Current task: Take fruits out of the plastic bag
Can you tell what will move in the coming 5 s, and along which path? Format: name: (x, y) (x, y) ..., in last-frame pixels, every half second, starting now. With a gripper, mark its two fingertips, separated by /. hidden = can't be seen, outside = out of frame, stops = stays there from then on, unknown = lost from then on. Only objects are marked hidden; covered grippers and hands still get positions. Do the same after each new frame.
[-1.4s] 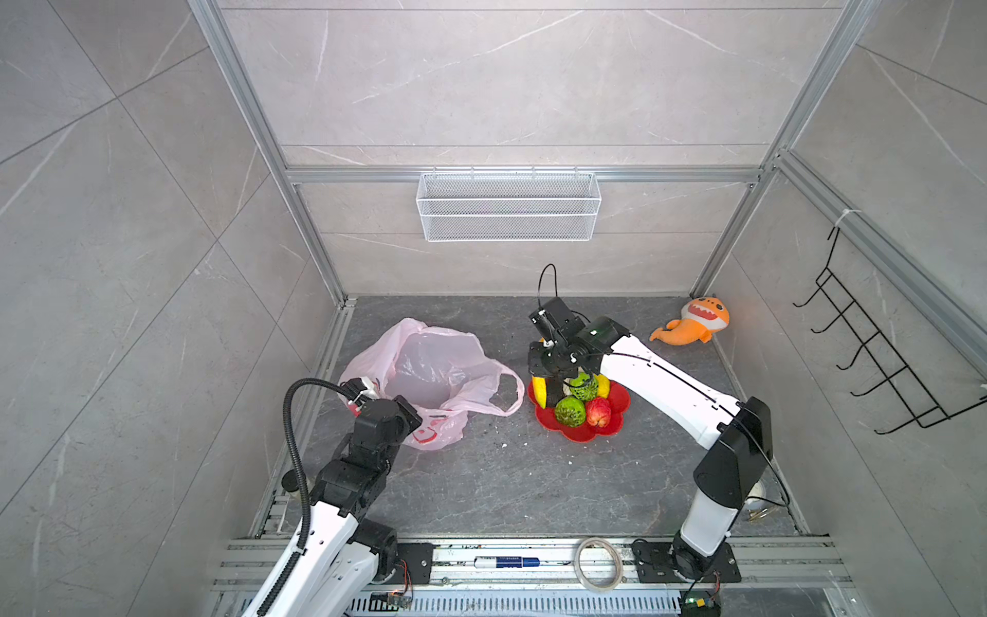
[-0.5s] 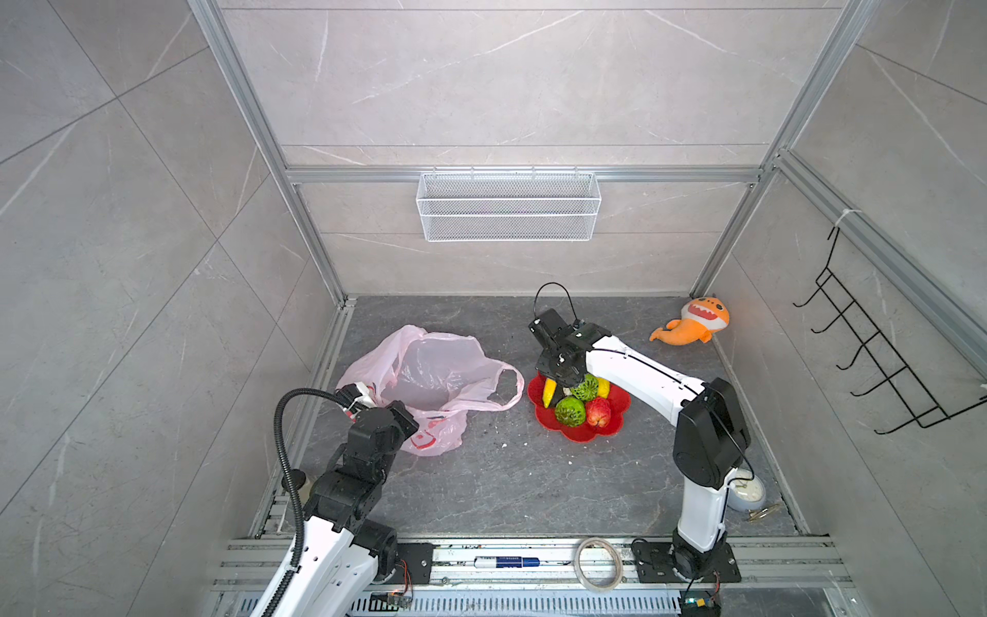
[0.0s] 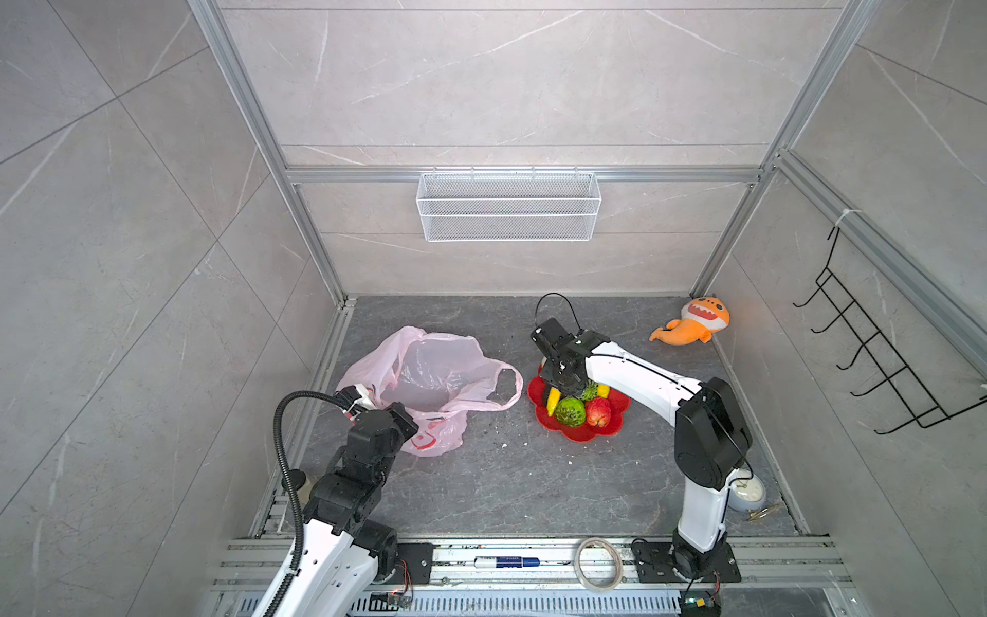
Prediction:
pink plastic bag: (427, 389) (427, 389) (426, 390) (427, 389) (431, 386) (446, 372) (462, 354) (471, 340) stops
robot's left gripper: (400, 406)/(401, 406) (400, 407)/(400, 406) (400, 408)/(400, 407) (400, 408)/(401, 408) (404, 406)/(405, 405) (421, 394)/(422, 394) (436, 365)/(437, 364) (443, 351)/(449, 348) (428, 357)/(456, 342) (407, 346)/(443, 328) (340, 365)/(384, 341)
robot's right gripper: (556, 379)/(566, 384) (554, 377)/(567, 385) (553, 377)/(566, 385) (553, 379)/(566, 386) (553, 377)/(568, 385) (553, 364)/(569, 373) (550, 351)/(570, 358) (569, 352)/(593, 356) (577, 351)/(605, 356) (576, 349)/(610, 354) (598, 350)/(642, 355)

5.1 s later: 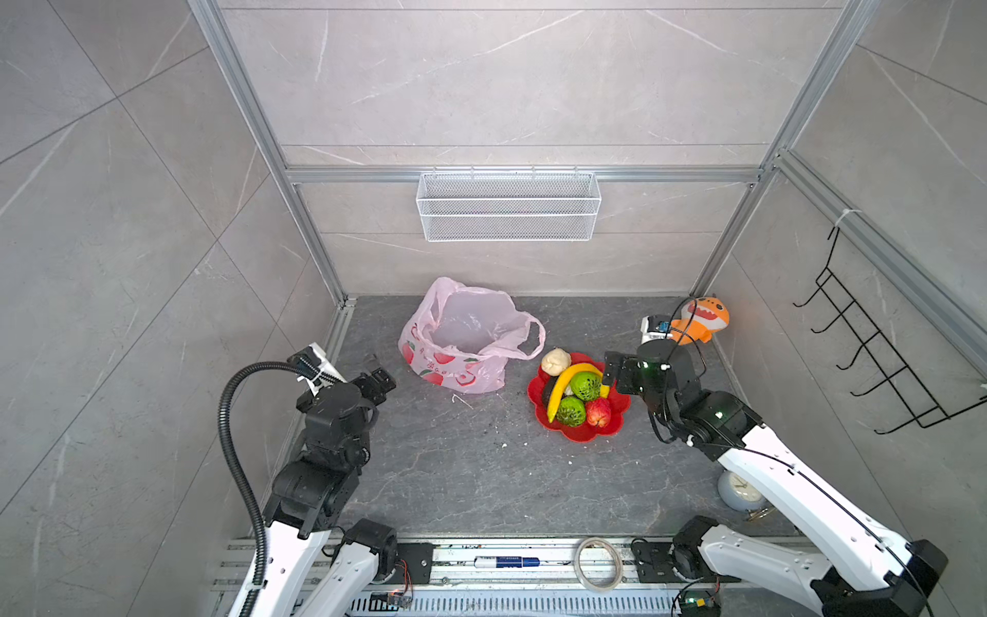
robot's left gripper: (328, 378)/(373, 352) (342, 396)/(384, 383) (354, 395)/(393, 385) (360, 391)/(398, 382) stops
robot's right gripper: (607, 355)/(651, 359) (637, 373)/(685, 380) (649, 377)/(699, 385) (647, 379)/(694, 387) (666, 378)/(710, 392) (660, 379)/(702, 391) (651, 379)/(691, 388) (639, 377)/(677, 383) (633, 377)/(670, 382) (632, 377)/(669, 382) (622, 377)/(658, 378)

